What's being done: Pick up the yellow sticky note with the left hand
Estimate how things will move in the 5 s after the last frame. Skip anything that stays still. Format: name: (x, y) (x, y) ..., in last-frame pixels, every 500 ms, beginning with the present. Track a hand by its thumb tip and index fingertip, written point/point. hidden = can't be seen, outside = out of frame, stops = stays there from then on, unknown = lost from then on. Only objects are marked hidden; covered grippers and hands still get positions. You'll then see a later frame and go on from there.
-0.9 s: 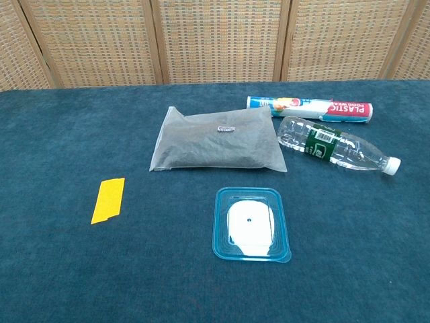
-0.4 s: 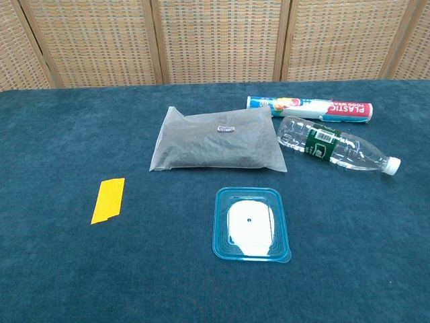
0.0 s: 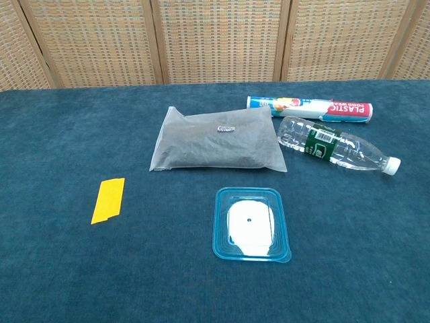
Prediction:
left robot hand: outside (2, 204)/(25, 116) (51, 208)/(74, 133) (87, 216)/(109, 148) (99, 222)/(120, 156) (102, 223)/(122, 158) (95, 193)/(117, 149) (93, 185)/(114, 141) (80, 214)/(99, 157) (87, 221)/(106, 164) (94, 222)/(110, 179)

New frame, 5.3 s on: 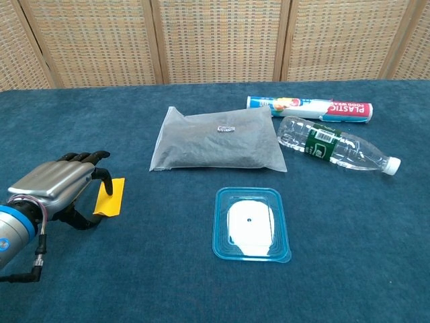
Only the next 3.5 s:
yellow sticky note: (110, 198) (110, 198) (110, 197) (110, 194) (111, 187) (104, 153) (102, 115) (112, 114)
left robot hand: (99, 216)/(110, 193) (99, 216)/(105, 204) (100, 214)/(102, 207) (101, 203)/(101, 198) (103, 184)/(102, 179) (96, 146)/(95, 140) (86, 109)/(83, 102) (88, 106)/(83, 98)

